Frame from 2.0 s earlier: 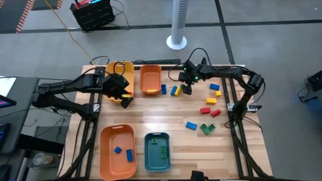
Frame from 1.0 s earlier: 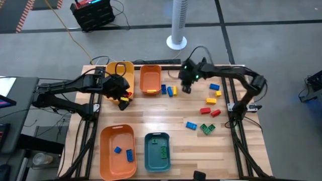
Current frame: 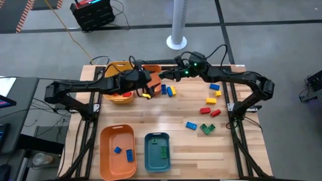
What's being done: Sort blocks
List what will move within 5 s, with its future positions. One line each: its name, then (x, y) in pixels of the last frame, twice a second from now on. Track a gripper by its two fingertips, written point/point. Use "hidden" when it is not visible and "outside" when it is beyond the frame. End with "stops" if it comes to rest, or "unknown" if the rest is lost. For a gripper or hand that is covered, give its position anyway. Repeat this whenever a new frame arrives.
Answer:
small green brick: (160, 75) (159, 75) (157, 77) (154, 80) (152, 110) (163, 143) hidden (154, 161) stops
robot's left gripper: (156, 72)/(161, 82) (158, 71)/(163, 81) (162, 72)/(164, 79) (158, 77)/(160, 82) (157, 110)/(157, 115) (160, 144)/(161, 149) (156, 149)/(159, 156) (158, 126)/(162, 135) (153, 94)/(157, 102) (151, 90)/(154, 95) (149, 85)/(152, 91)
robot's right gripper: (159, 75)/(159, 74) (158, 76)/(158, 75) (157, 76)/(157, 76) (163, 72)/(162, 72) (184, 65)/(186, 64) (186, 68)/(189, 65) (185, 70)/(188, 67) (188, 75)/(191, 71) (200, 102)/(203, 94) (193, 120)/(196, 111) (188, 129)/(190, 121)

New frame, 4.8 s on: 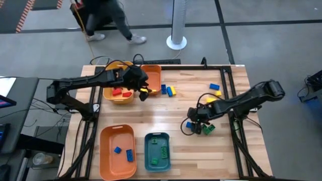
long blue brick: (191, 126) hidden hidden (178, 96) (171, 81) (167, 75) (166, 77) (164, 78) (131, 109) hidden hidden
robot's left gripper: (149, 85)/(152, 91) (148, 85)/(151, 91) (141, 75)/(143, 82) (148, 71)/(151, 78) (158, 71)/(161, 80) (164, 77)/(166, 86) (171, 76)/(172, 85) (170, 79)/(171, 83) (132, 109)/(133, 113) (116, 138)/(117, 142) (115, 142)/(117, 146)
robot's right gripper: (190, 126)/(192, 118) (188, 131)/(190, 123) (187, 125)/(188, 122) (174, 96)/(174, 94) (166, 81)/(167, 78) (166, 76)/(166, 73) (165, 78)/(165, 76) (166, 81)/(165, 76) (175, 78)/(177, 71) (180, 70)/(183, 64) (180, 70)/(183, 64)

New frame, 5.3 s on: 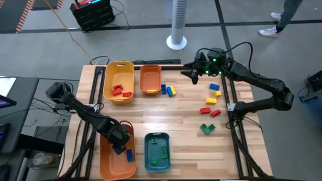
yellow brick: (173, 90) (173, 90) (173, 90) hidden (173, 90) (164, 101) (144, 131) (141, 134) (145, 120) (152, 106) (155, 102)
long blue brick: (170, 92) (170, 92) (170, 92) (170, 92) (169, 92) (169, 97) (167, 110) (167, 113) stops
robot's left gripper: (116, 143)/(119, 147) (116, 141)/(120, 147) (126, 118)/(130, 121) (127, 109)/(131, 112) (124, 108)/(129, 112) (126, 106)/(130, 111) (134, 92)/(137, 98) (133, 93)/(137, 99) (138, 114)/(140, 120) (140, 104)/(143, 111) (127, 99)/(131, 104)
robot's right gripper: (180, 72)/(184, 66) (178, 83)/(181, 77) (176, 91)/(180, 86) (172, 91)/(177, 86) (173, 92)/(177, 87) (178, 92)/(178, 91) (175, 84)/(175, 84) (176, 88)/(178, 84) (176, 96)/(177, 90) (159, 103)/(159, 97) (157, 104)/(158, 99)

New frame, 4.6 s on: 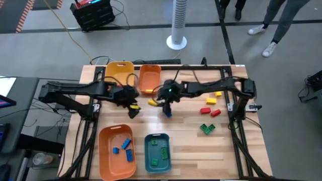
yellow brick: (153, 103) (155, 101) (158, 100) (159, 102) (159, 104) (158, 96) (154, 85) (152, 83) (152, 78) (152, 73) (152, 73)
long blue brick: (167, 113) (167, 113) (167, 113) (167, 113) (169, 116) (170, 120) stops
robot's left gripper: (137, 102)/(141, 109) (126, 99)/(130, 104) (126, 100)/(130, 105) (126, 100)/(130, 106) (125, 101)/(129, 106) (125, 100)/(129, 106) (127, 90)/(132, 96) stops
robot's right gripper: (157, 104)/(157, 99) (158, 103)/(159, 98) (160, 106)/(160, 99) (161, 106)/(161, 99) (160, 107)/(160, 101) (161, 100)/(161, 97) (153, 83)/(154, 80) (151, 88)/(152, 85) (159, 84)/(160, 79) (170, 91)/(169, 85) (167, 90)/(165, 83)

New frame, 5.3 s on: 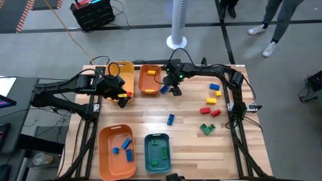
robot's right gripper: (169, 92)/(167, 85) (173, 93)/(172, 87) (175, 99)/(174, 93) (167, 95)/(167, 88) (175, 99)/(175, 93) (170, 93)/(171, 87) (166, 91)/(169, 84) (168, 87)/(170, 80) (167, 88)/(168, 81) (166, 88)/(167, 83) (169, 88)/(169, 85)

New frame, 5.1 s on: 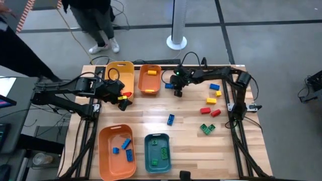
long blue brick: (170, 86) (171, 90) (169, 92) (168, 95) (168, 98) (163, 101) (148, 114) (133, 132) hidden hidden (117, 156)
robot's left gripper: (127, 99)/(132, 102) (140, 93)/(142, 101) (156, 85)/(156, 95) (162, 89)/(162, 98) (169, 95)/(168, 101) (169, 97)/(169, 100) (146, 111)/(146, 113) (125, 138)/(126, 140) (114, 147)/(116, 150) (114, 146)/(117, 151) (127, 138)/(131, 141)
robot's right gripper: (171, 88)/(172, 85) (173, 92)/(173, 89) (171, 96)/(171, 94) (171, 97)/(171, 96) (171, 100)/(171, 98) (171, 100)/(171, 97) (176, 88)/(176, 84) (175, 85)/(177, 81) (176, 89)/(178, 84) (182, 112)/(179, 104) (176, 122)/(171, 114)

